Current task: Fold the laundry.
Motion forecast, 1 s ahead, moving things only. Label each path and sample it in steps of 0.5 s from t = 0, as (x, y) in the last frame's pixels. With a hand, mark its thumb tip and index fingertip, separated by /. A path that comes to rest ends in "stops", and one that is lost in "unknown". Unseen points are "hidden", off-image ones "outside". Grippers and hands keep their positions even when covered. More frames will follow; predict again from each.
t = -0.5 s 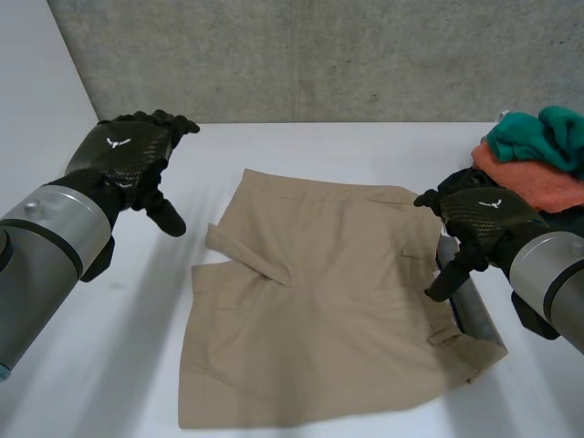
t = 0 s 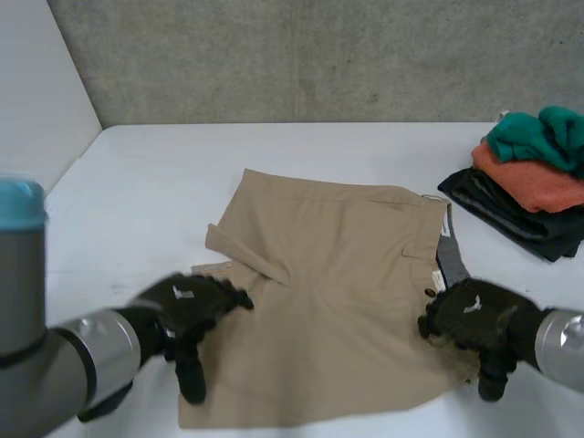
khaki shorts: (327, 304) (327, 292) (335, 283)
left black-gloved robot hand: (194, 399)/(251, 306) (223, 435)/(274, 345) (219, 362)/(255, 303)
right black-gloved robot hand: (489, 396)/(422, 331) (442, 335)/(423, 308) (454, 353)/(426, 298)

